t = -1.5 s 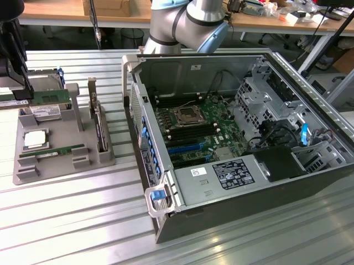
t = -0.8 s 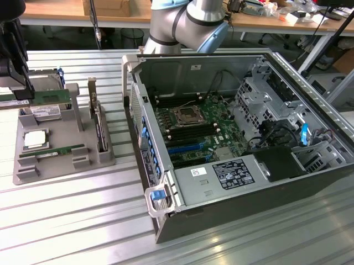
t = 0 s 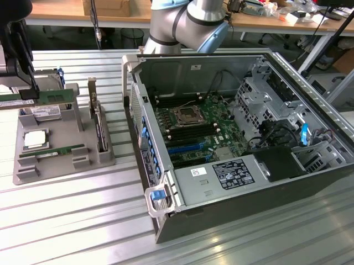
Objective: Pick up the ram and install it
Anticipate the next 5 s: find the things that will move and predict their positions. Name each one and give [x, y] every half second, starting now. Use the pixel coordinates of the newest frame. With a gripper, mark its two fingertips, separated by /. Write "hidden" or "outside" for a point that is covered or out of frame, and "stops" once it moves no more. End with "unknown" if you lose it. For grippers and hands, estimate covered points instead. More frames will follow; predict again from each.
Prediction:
green RAM stick: [28, 99] [30, 99] [32, 99] [33, 99] [35, 99] [36, 99] [38, 99] [39, 99] [39, 99] stops
gripper: [33, 94]/[33, 95] [35, 94]/[35, 95] [37, 94]/[37, 95] [38, 94]/[38, 95] [40, 94]/[40, 95] [42, 93]/[42, 94] [44, 93]/[44, 94] [45, 93]/[45, 94] [45, 93]/[45, 94] [47, 93]/[47, 94] [49, 93]/[49, 94]

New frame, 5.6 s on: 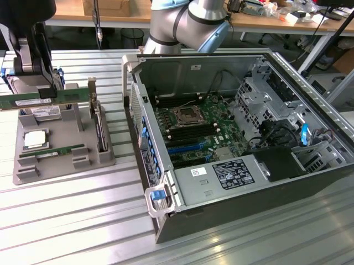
green RAM stick: [43, 99] [46, 99] [48, 99] [50, 98] [53, 98] [56, 98] [59, 98] [61, 98] [65, 98] [68, 98] [72, 97]
gripper: [50, 93]/[50, 94] [52, 93]/[52, 94] [55, 93]/[55, 94] [57, 93]/[57, 94] [60, 93]/[60, 94] [64, 92]/[64, 93] [67, 92]/[67, 93] [69, 92]/[69, 93] [72, 92]/[72, 93] [75, 92]/[75, 93] [80, 92]/[80, 93]

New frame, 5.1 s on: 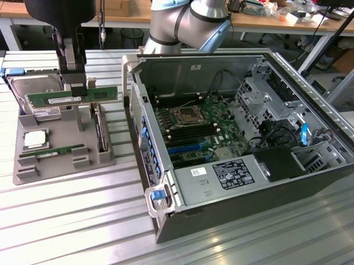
green RAM stick: [73, 97] [77, 97] [81, 97] [85, 97] [88, 96] [91, 96] [94, 96] [98, 96] [101, 96] [106, 95] [111, 95]
gripper: [80, 92]/[81, 92] [85, 91]/[86, 92] [89, 91]/[89, 92] [92, 91]/[92, 92] [95, 91]/[95, 92] [98, 91]/[98, 92] [101, 90]/[101, 91] [104, 90]/[104, 91] [108, 90]/[109, 91] [112, 90]/[113, 91] [117, 90]/[117, 90]

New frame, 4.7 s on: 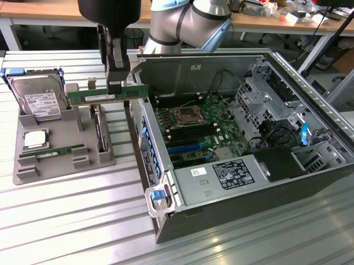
green RAM stick: [108, 95] [112, 94] [117, 94] [122, 94] [129, 93] [133, 93] [137, 93] [141, 93] [144, 93] [147, 92] [150, 92]
gripper: [114, 90]/[114, 91] [118, 89]/[119, 90] [123, 89]/[123, 90] [130, 89]/[130, 90] [135, 88]/[135, 89] [139, 88]/[139, 89] [143, 88]/[144, 89] [146, 88]/[146, 88] [150, 87]/[150, 88] [152, 87]/[152, 88] [156, 87]/[156, 88]

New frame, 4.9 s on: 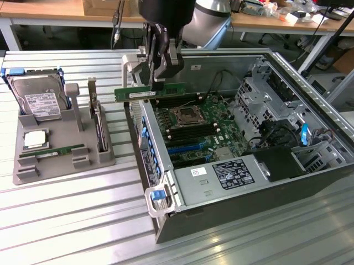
green RAM stick: [150, 92] [152, 92] [157, 92] [160, 92] [163, 91] [168, 91] [172, 91] [175, 91] [178, 91] [181, 90] [185, 90]
gripper: [155, 87]/[156, 88] [158, 87]/[159, 88] [162, 87]/[162, 87] [165, 86]/[166, 87] [169, 86]/[169, 87] [173, 86]/[173, 87] [176, 86]/[176, 87] [180, 86]/[180, 86] [183, 85]/[183, 86] [186, 85]/[187, 86] [189, 85]/[190, 86]

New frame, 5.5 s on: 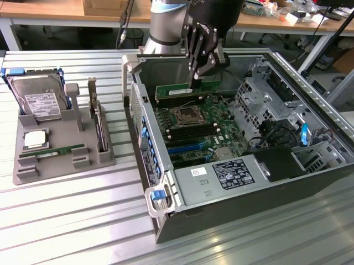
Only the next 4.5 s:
green RAM stick: [188, 90] [191, 90] [194, 89] [196, 89] [199, 89] [201, 89] [204, 89] [206, 89] [209, 89] [212, 89]
gripper: [192, 85]/[193, 86] [196, 85]/[196, 85] [198, 84]/[199, 85] [200, 84]/[201, 85] [203, 84]/[204, 85] [205, 84]/[206, 85] [208, 84]/[209, 85] [210, 84]/[211, 84] [213, 84]/[213, 84] [216, 83]/[217, 84]

